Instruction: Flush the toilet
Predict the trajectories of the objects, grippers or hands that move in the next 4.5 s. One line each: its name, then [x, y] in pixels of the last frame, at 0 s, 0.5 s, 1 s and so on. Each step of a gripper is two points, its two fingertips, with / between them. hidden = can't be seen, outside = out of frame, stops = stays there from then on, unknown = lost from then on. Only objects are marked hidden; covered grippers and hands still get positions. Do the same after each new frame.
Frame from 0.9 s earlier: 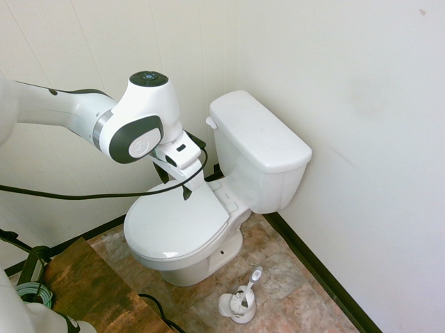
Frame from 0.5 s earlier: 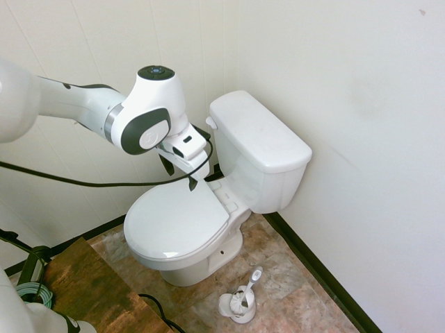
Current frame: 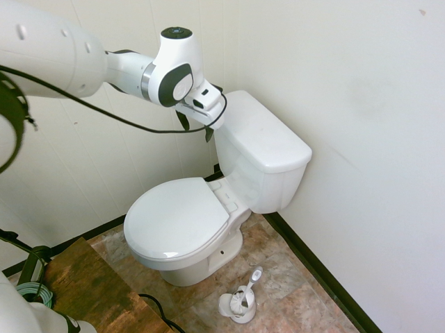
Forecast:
robot gripper: [188, 131]/[207, 142] [193, 119]/[212, 128] [200, 118]/[215, 125] [203, 117]/[212, 121] [207, 118]/[209, 118] [207, 122]/[208, 122] [206, 124]/[208, 125] [207, 121]/[208, 122] [207, 116]/[208, 116] [204, 117]/[206, 117]

